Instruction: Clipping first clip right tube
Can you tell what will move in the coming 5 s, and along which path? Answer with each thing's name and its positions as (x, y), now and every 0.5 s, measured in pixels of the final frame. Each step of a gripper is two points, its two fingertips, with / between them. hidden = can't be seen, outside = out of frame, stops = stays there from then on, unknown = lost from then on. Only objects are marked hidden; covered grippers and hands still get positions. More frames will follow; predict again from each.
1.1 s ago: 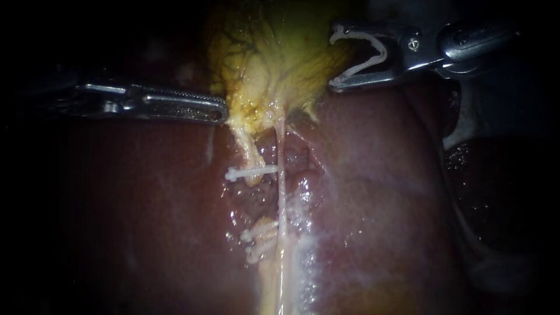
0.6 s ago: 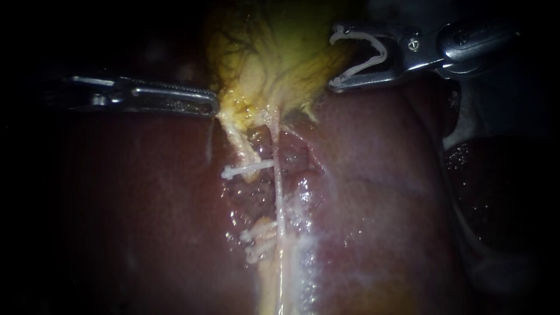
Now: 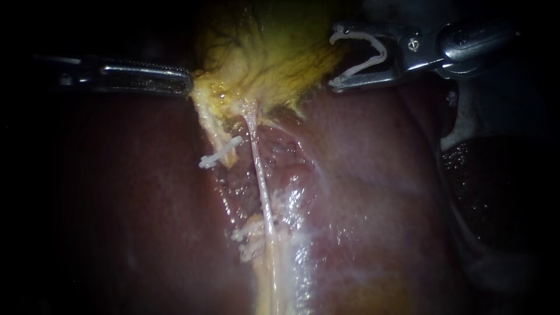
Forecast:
white surgical clip: (360, 58) (359, 68) (350, 96) (335, 136) (321, 171) (309, 195) (295, 207) (278, 214) (268, 233) (264, 241) (261, 247)
right gripper: (333, 28)/(330, 86) (331, 40)/(330, 98) (320, 71)/(326, 130) (305, 114)/(315, 171) (293, 150)/(304, 205) (282, 177)/(293, 227) (268, 190)/(279, 238) (253, 197)/(262, 243) (234, 225)/(257, 269) (230, 239)/(249, 273) (231, 250)/(240, 272)

